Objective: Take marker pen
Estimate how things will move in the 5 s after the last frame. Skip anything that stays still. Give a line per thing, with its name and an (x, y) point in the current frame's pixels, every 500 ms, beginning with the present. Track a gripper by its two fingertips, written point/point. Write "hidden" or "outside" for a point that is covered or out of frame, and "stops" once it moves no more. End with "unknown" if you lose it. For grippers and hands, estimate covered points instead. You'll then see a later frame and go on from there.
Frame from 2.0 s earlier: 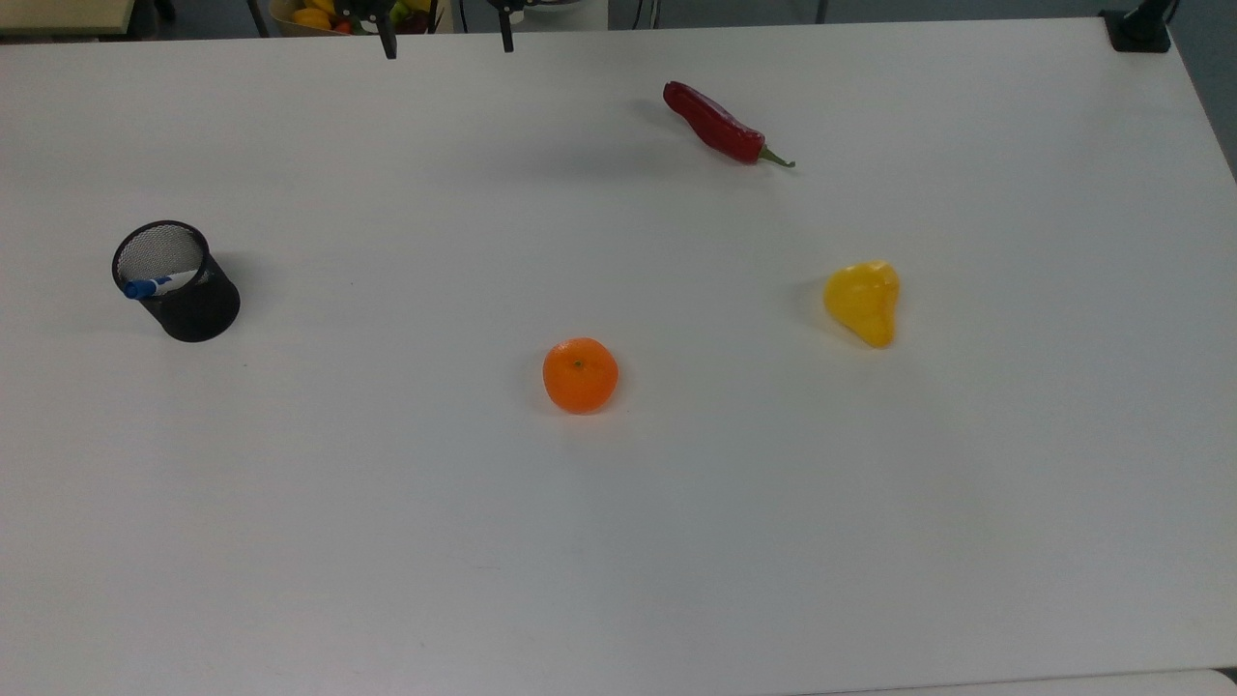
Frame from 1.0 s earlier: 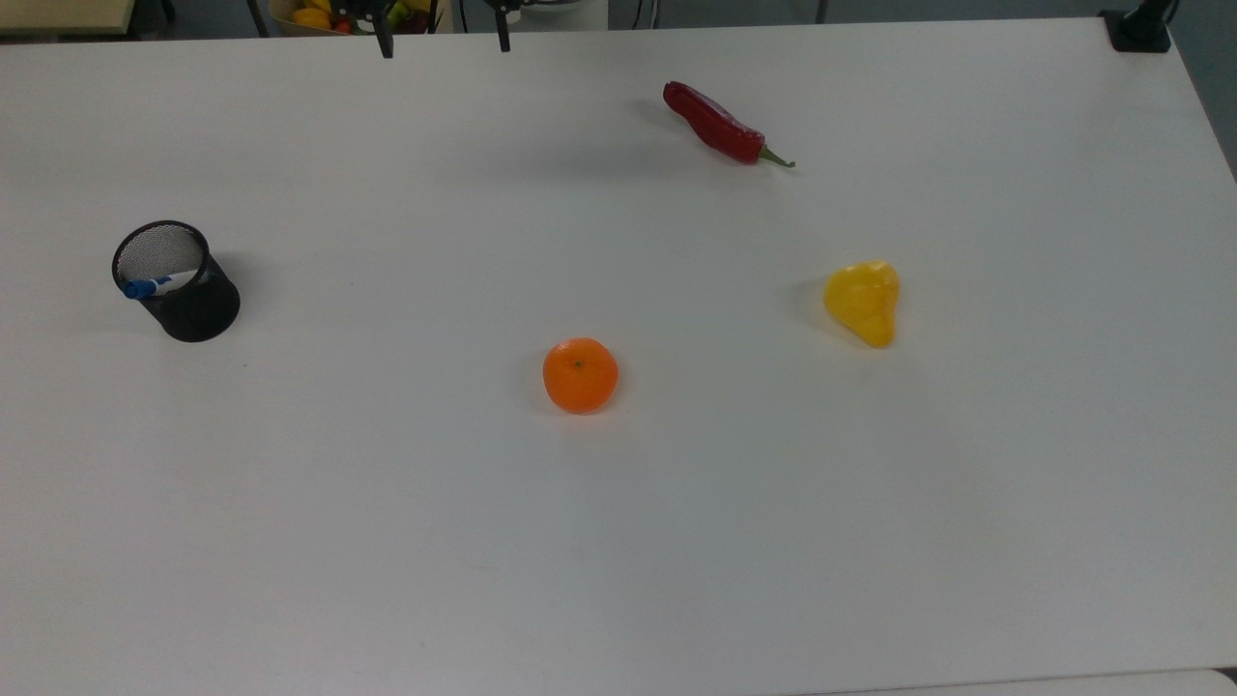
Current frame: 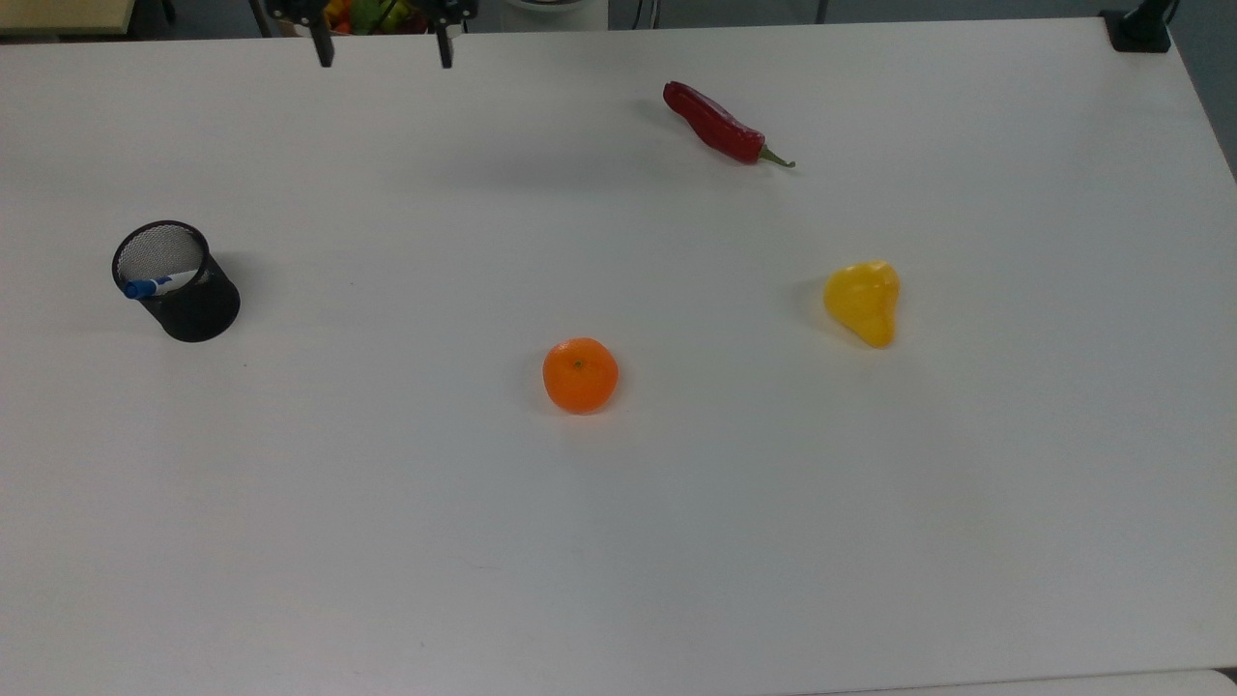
blue and white marker pen: (172, 284) (172, 284) (172, 284) (172, 284) (172, 284) (172, 284) (172, 284) (170, 284) (165, 282) (112, 250) (62, 161)
gripper: (330, 67)/(440, 69) (224, 88)/(336, 101) (128, 110)/(235, 135) (80, 163)/(179, 195) (82, 227)/(161, 257) (96, 269)/(159, 293) (107, 292)/(157, 311) (122, 301)/(146, 309) (124, 302)/(140, 308) (69, 265)/(87, 273) (3, 158)/(23, 166)

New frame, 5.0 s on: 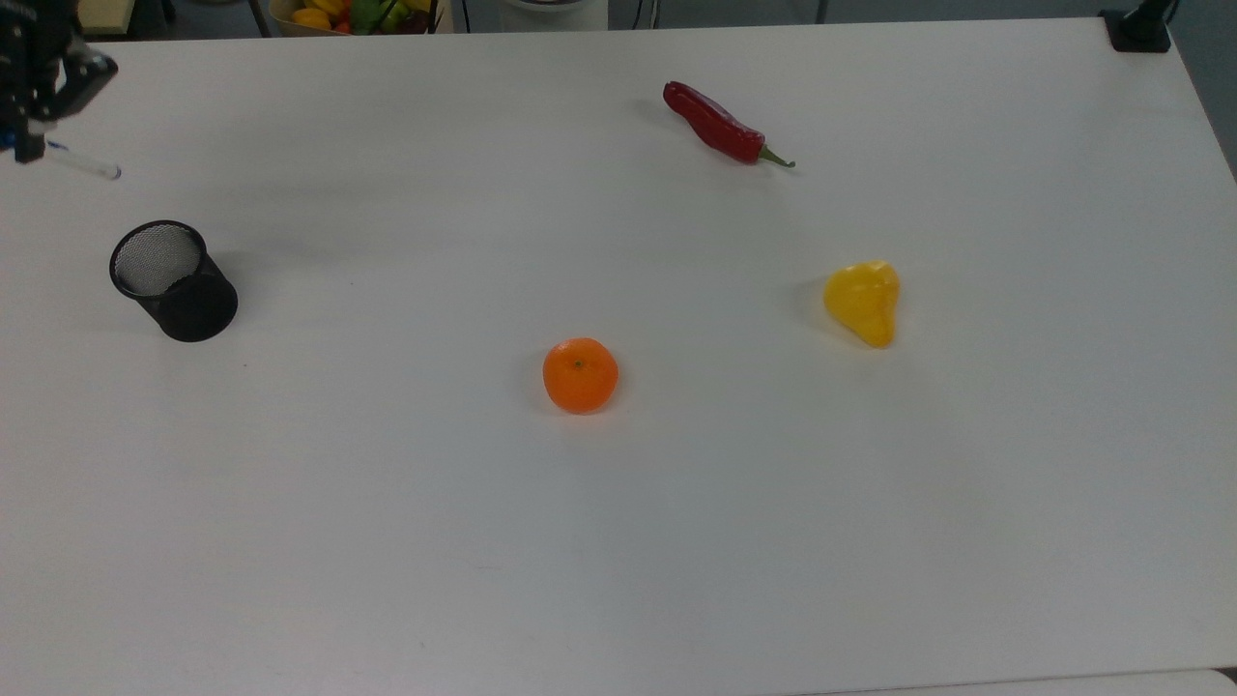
blue and white marker pen: (58, 155) (181, 73) (348, 32) (480, 46) (547, 102) (571, 158) (582, 199) (584, 222) stops
gripper: (3, 149)/(24, 157) (131, 71)/(152, 76) (347, 55)/(366, 55) (504, 103)/(522, 101) (557, 178)/(573, 175) (574, 222)/(590, 220) (586, 257)/(603, 255) (559, 259)/(629, 250) (535, 208)/(623, 208) (481, 67)/(580, 74) outside

